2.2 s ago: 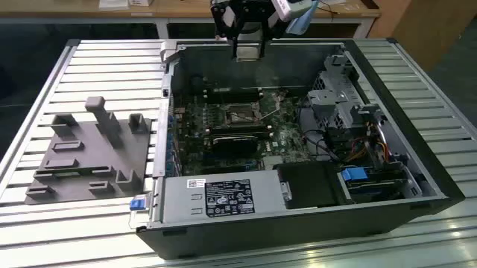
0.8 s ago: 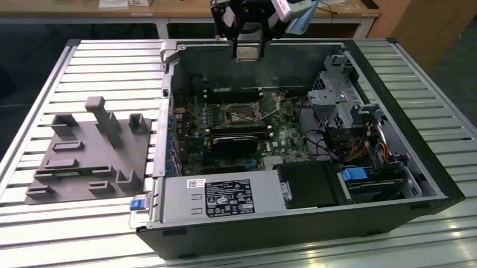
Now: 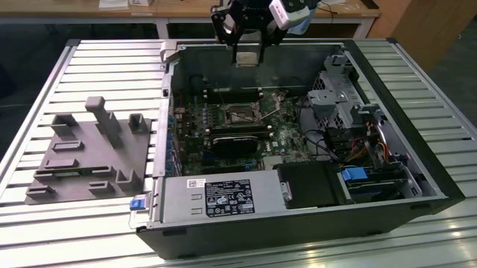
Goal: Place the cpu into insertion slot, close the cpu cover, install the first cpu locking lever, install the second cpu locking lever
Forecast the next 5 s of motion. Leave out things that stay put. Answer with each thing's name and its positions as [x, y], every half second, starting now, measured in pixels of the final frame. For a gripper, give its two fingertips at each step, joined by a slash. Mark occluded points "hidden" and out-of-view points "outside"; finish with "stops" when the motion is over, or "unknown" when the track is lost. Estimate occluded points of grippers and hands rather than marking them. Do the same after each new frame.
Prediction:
silver square CPU: [247, 58] [247, 61] [247, 64] [248, 68] [248, 71] [248, 74] [248, 77] [248, 80] stops
gripper: [258, 65]/[236, 65] [257, 68]/[236, 68] [257, 70]/[236, 70] [258, 73]/[237, 73] [258, 75]/[238, 76] [258, 78]/[238, 79] [258, 81]/[238, 82] [257, 85]/[237, 86] [258, 86]/[238, 86] stops

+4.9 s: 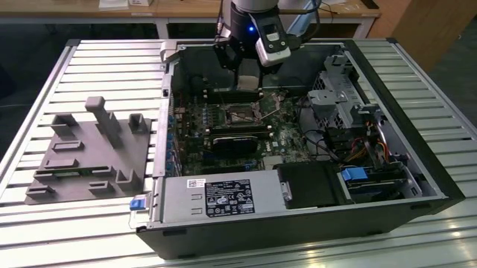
gripper: [259, 88]/[239, 86] [259, 90]/[240, 86] [259, 91]/[240, 86] [260, 92]/[241, 86] [260, 93]/[242, 86] [260, 94]/[243, 86] [260, 95]/[244, 86] [260, 96]/[245, 86] stops

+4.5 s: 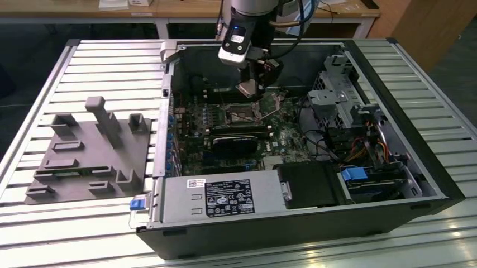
silver square CPU: [250, 89] [249, 89] [249, 90] [249, 91] [248, 92] [247, 93] [247, 95] [246, 97] [246, 98] [245, 100] [244, 102]
gripper: [259, 98]/[246, 87] [258, 99]/[247, 87] [258, 100]/[248, 88] [257, 101]/[249, 89] [256, 103]/[250, 90] [255, 105]/[249, 92] [255, 106]/[249, 93] [254, 108]/[249, 95] [253, 110]/[249, 97] [252, 112]/[248, 99] [251, 114]/[247, 100]

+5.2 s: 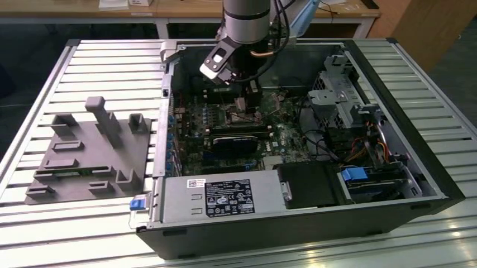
silver square CPU: [244, 103] [243, 105] [243, 106] [242, 107] [242, 108] [241, 109] [241, 110] stops
gripper: [250, 115]/[246, 101] [250, 116]/[246, 103] [249, 117]/[246, 104] [248, 118]/[245, 105] [247, 119]/[244, 106] [247, 119]/[244, 106] [246, 120]/[243, 107] [244, 121]/[242, 108] stops

